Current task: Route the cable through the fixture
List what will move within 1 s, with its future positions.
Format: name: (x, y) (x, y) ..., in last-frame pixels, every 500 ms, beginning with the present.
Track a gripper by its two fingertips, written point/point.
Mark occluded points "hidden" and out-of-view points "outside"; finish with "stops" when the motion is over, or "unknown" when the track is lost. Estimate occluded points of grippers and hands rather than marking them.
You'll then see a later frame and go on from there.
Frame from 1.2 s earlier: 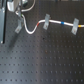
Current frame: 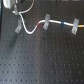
robot gripper: (16, 15)/(17, 13) (16, 18)/(17, 16) (17, 26)/(18, 24)

